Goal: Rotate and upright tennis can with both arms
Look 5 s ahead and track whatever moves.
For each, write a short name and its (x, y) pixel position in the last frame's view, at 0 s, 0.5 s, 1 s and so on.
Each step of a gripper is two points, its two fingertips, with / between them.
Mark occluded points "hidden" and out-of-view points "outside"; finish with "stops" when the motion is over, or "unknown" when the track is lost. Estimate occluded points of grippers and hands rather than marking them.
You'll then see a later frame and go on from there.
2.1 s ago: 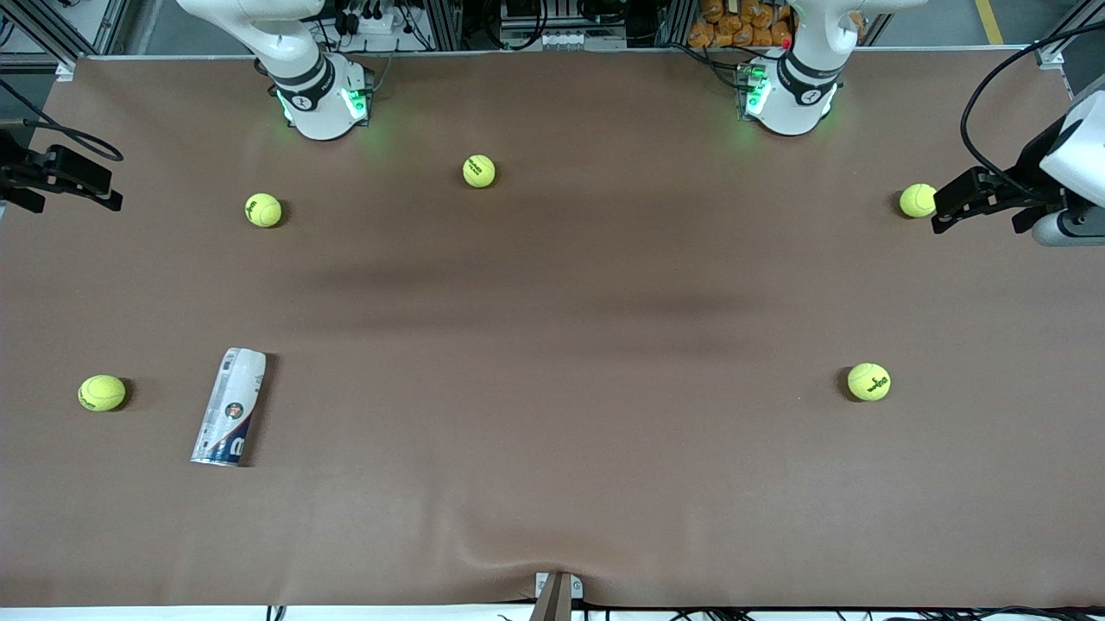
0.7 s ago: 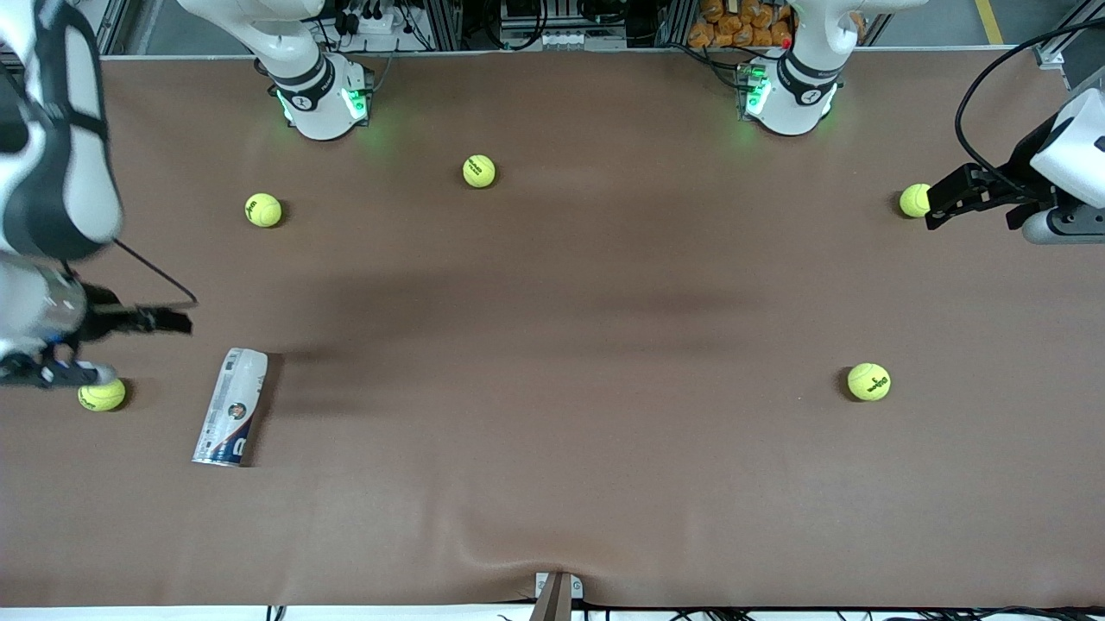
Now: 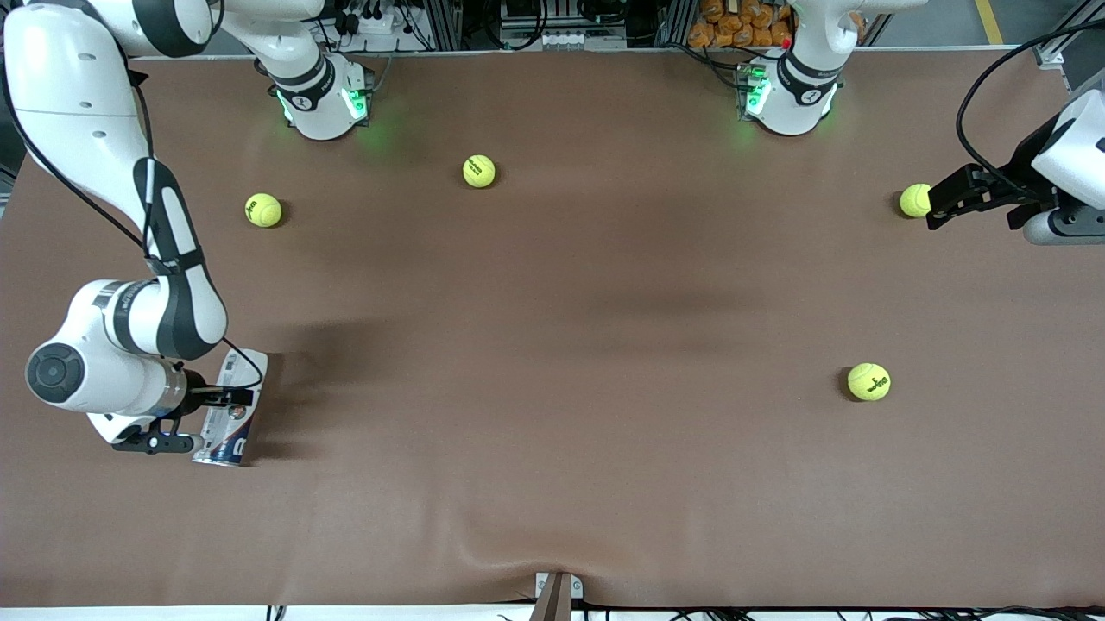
clear tennis ball can: (230, 407) (230, 407) (235, 415) (310, 404) (464, 368) (539, 333) (551, 328) stops
robot's left gripper: (932, 224)/(1006, 223) (932, 224)/(1006, 223) (933, 224)/(1007, 223) (934, 224)/(1008, 223) (933, 225)/(1007, 224) (931, 231)/(1004, 229) (929, 234)/(1001, 232) (931, 236)/(1001, 234) (922, 237)/(990, 236) (891, 250)/(951, 251) (832, 276)/(877, 287)
robot's right gripper: (200, 399)/(247, 400) (211, 398)/(256, 400) (217, 413)/(249, 410) (297, 405)/(318, 393) (432, 381)/(446, 359) (541, 342)/(545, 321) (543, 351)/(548, 311) (544, 360)/(548, 319) (515, 364)/(525, 318) (407, 388)/(435, 339) (210, 401)/(265, 357)

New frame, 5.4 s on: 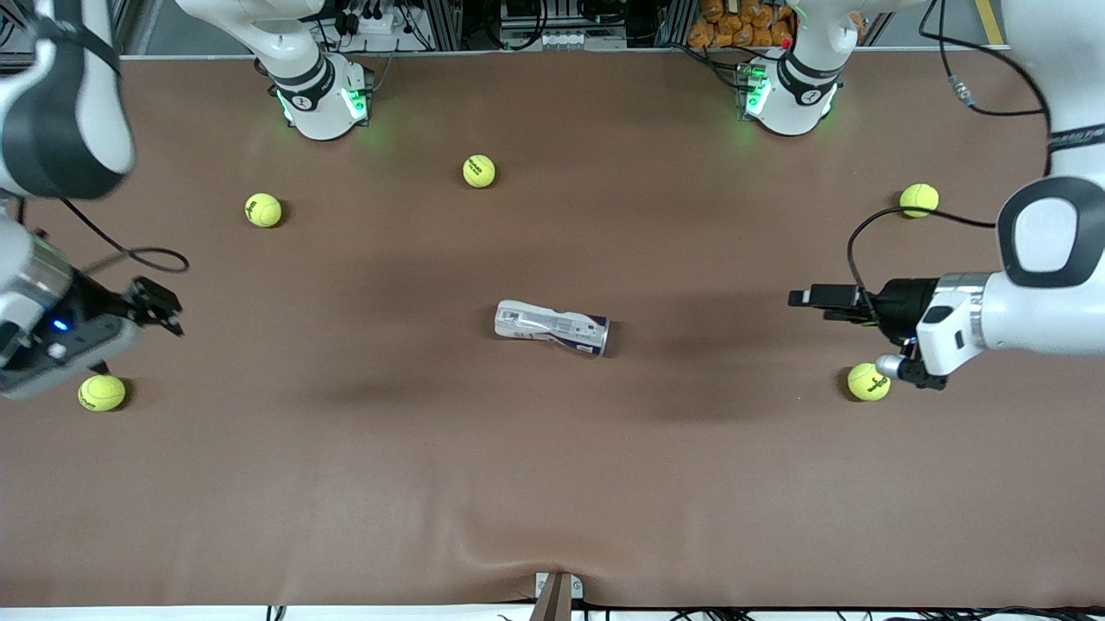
robot's left gripper: (789, 300)/(821, 312) (728, 312)/(752, 325) (677, 319)/(691, 333) (650, 333)/(659, 347) (607, 331)/(615, 346) (601, 325)/(610, 339) (590, 318)/(597, 331) (588, 321)/(590, 326) (581, 325)/(581, 326) (571, 319)/(572, 319) (584, 314)/(586, 315)
robot's right gripper: (104, 363)/(173, 328) (62, 268)/(135, 258) (26, 214)/(90, 220) (3, 201)/(71, 207) (15, 204)/(89, 209) (24, 206)/(98, 211) (26, 207)/(99, 211) (31, 209)/(105, 213) stops

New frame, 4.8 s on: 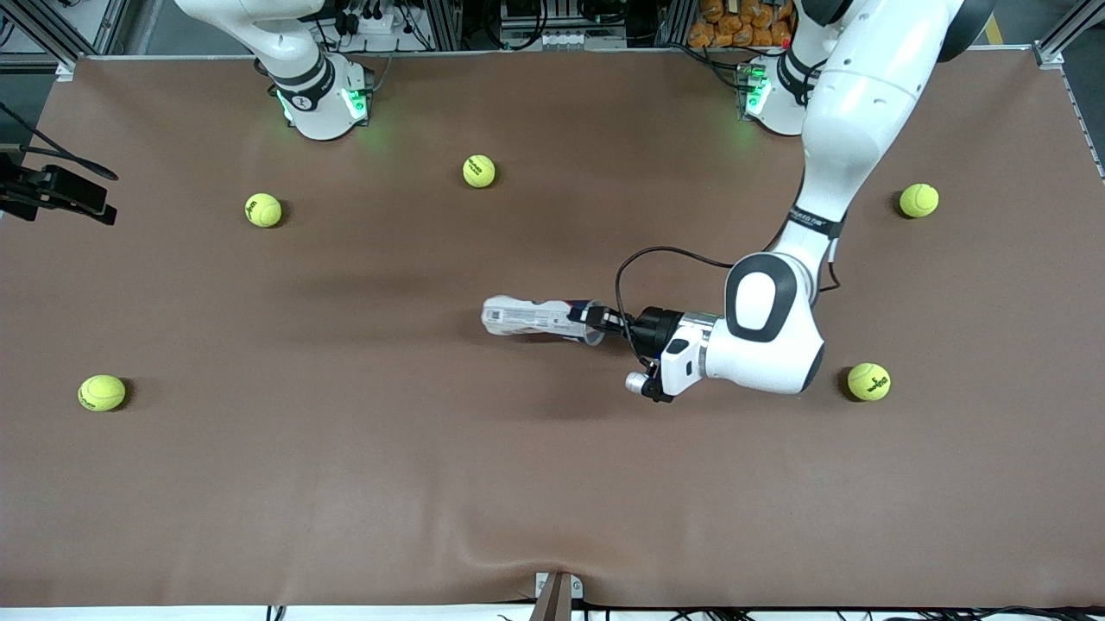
clear tennis ball can: (542, 319) (575, 317) (573, 301) (571, 295) (569, 288) (569, 283) (573, 281) stops
robot's left gripper: (570, 314)/(571, 314) (587, 308)/(589, 308) (569, 291)/(572, 291) (565, 282)/(568, 282) (550, 268)/(553, 268) (549, 267)/(552, 267) (547, 269)/(555, 268) (534, 275)/(559, 273) (517, 272)/(568, 267) (534, 280)/(589, 272) (587, 314)/(641, 300)

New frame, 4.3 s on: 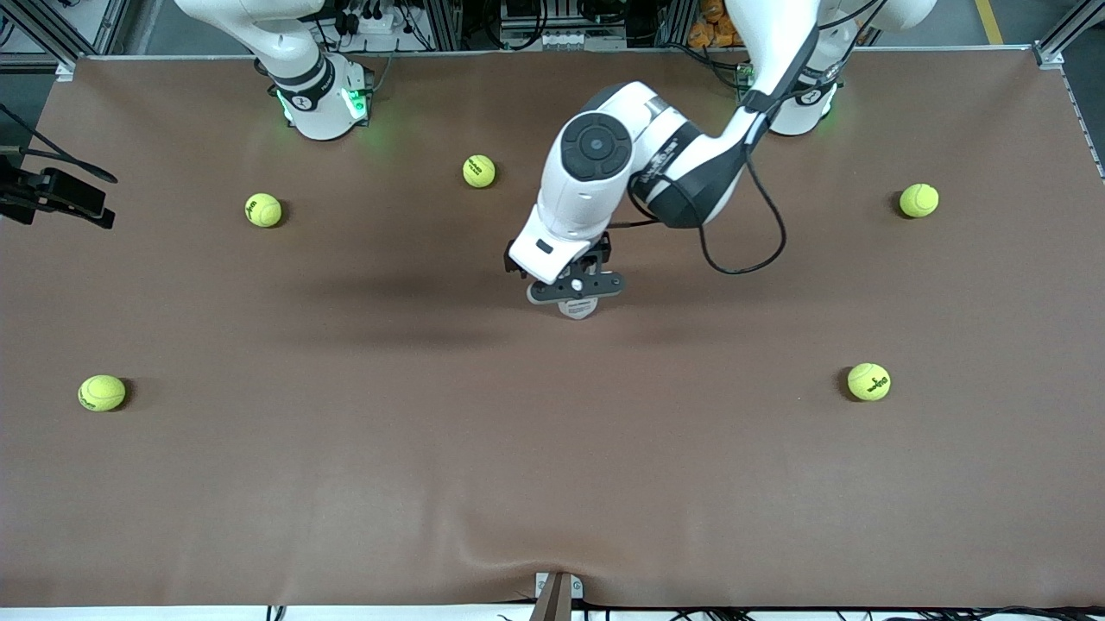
robot's left gripper: (524, 272)/(577, 266) (566, 302)/(621, 290) (643, 339)/(697, 323) (757, 357)/(812, 345) (868, 333)/(931, 318) (923, 258)/(997, 246) (929, 221)/(1005, 214) (975, 233)/(1052, 227) (976, 233)/(1053, 227) (974, 233)/(1050, 227) (966, 227)/(1042, 223)

